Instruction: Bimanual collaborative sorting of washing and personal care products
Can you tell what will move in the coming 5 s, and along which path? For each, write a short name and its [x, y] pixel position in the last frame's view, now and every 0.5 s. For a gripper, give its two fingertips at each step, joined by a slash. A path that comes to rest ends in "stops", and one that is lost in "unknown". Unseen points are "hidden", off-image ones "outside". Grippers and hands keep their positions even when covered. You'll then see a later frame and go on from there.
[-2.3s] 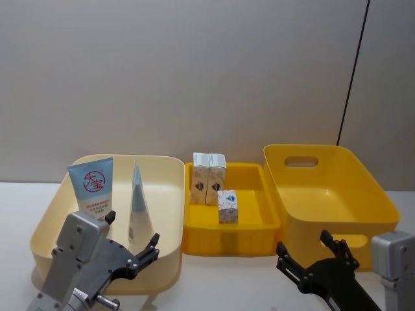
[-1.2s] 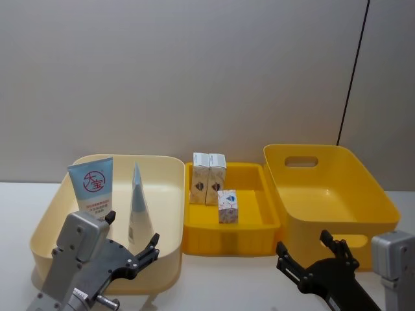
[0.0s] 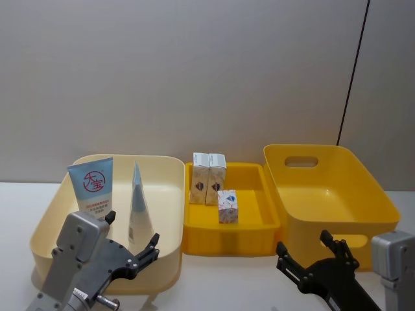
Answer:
right gripper: [279, 244]/[324, 232] [279, 244]/[324, 232] [279, 244]/[324, 232] [279, 244]/[324, 232] [279, 246]/[323, 234] [278, 251]/[322, 239] [281, 256]/[325, 246] [298, 263]/[342, 256] [287, 246]/[329, 236] [267, 219]/[308, 207] [240, 220]/[280, 207]

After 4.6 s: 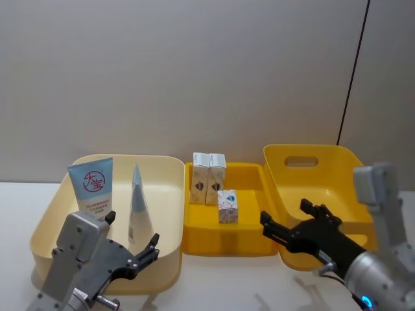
pink patterned soap box: [228, 214] [229, 214] [229, 214] [229, 214] [229, 214] [229, 214] [223, 213] [220, 211] [222, 205] [237, 175] [269, 163]
right gripper: [263, 213]/[303, 201] [234, 222]/[274, 208] [214, 213]/[254, 199] [210, 210]/[250, 198] [205, 208]/[245, 197] [201, 205]/[241, 196] [202, 202]/[238, 195] [205, 200]/[231, 195] [211, 193]/[230, 190] [225, 161]/[244, 158] [257, 147]/[276, 145]

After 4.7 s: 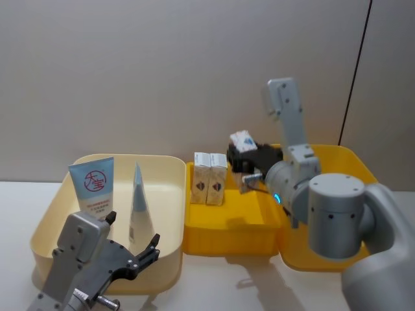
pink patterned soap box: [244, 162] [286, 164] [328, 166] [332, 214] [333, 224] stops
left gripper: [113, 213]/[158, 235] [113, 213]/[157, 236] [112, 213]/[156, 236] [112, 213]/[156, 236] [112, 203]/[156, 224] [111, 189]/[155, 209] [108, 194]/[152, 216] [110, 195]/[150, 214] [103, 201]/[144, 212] [108, 201]/[148, 210] [115, 195]/[154, 204]
right gripper: [231, 146]/[250, 144] [274, 148]/[293, 145] [317, 149]/[336, 147] [317, 178]/[353, 178] [318, 188]/[358, 188] [318, 193]/[360, 193] stops

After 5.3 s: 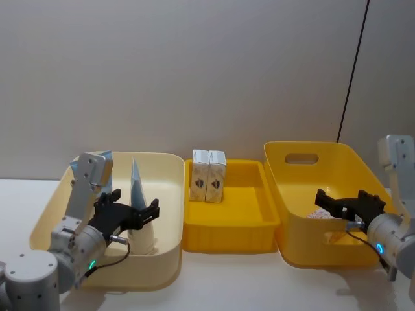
blue and white cleanser tube: [139, 208] [140, 207] [137, 204] [136, 206] [136, 206] [143, 183] [151, 154] [152, 124] [153, 118] [158, 126] [169, 131]
left gripper: [118, 190]/[157, 200] [122, 186]/[159, 196] [126, 188]/[152, 192] [131, 191]/[148, 193] [132, 192]/[147, 194] [139, 168]/[154, 171] [149, 139]/[164, 143] [150, 109]/[165, 114] [150, 103]/[165, 107] [156, 109]/[170, 114] [168, 114]/[182, 119]
right gripper: [320, 191]/[361, 192] [320, 191]/[361, 192] [320, 191]/[361, 192] [320, 193]/[361, 194] [320, 194]/[361, 194] [320, 194]/[361, 194] [320, 194]/[361, 194] [314, 192]/[355, 191] [296, 183]/[335, 178] [267, 175]/[304, 164] [243, 182]/[278, 165]

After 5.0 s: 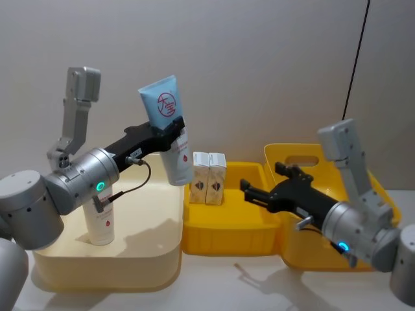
blue and white cleanser tube: [169, 131] [182, 127] [193, 129] [192, 131] [191, 134] [191, 133] [191, 133] [191, 132] [191, 132] [217, 127] [281, 106]
left gripper: [168, 114]/[182, 119] [183, 111]/[196, 117] [194, 113]/[208, 120] [193, 116]/[208, 123] [193, 119]/[207, 127] [193, 119]/[206, 126] [192, 117]/[206, 125] [188, 116]/[208, 126] [182, 115]/[213, 128] [182, 119]/[217, 135] [182, 119]/[217, 135]
right gripper: [243, 182]/[278, 165] [202, 196]/[234, 176] [180, 196]/[212, 174] [171, 188]/[206, 167] [163, 180]/[201, 161] [162, 175]/[197, 159] [163, 172]/[194, 159] [163, 171]/[194, 158] [163, 170]/[194, 158] [191, 163]/[220, 152] [252, 139]/[283, 131]

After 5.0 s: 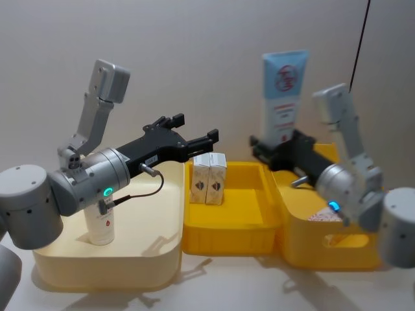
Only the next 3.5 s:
blue and white cleanser tube: [281, 106] [327, 83] [354, 78] [355, 99] [353, 121] [326, 178] [314, 225] [314, 225]
right gripper: [252, 139]/[283, 131] [300, 121]/[331, 112] [331, 118]/[360, 109] [334, 139]/[361, 130] [335, 159]/[361, 151] [329, 173]/[357, 160] [327, 176]/[355, 163] [327, 178]/[355, 164]

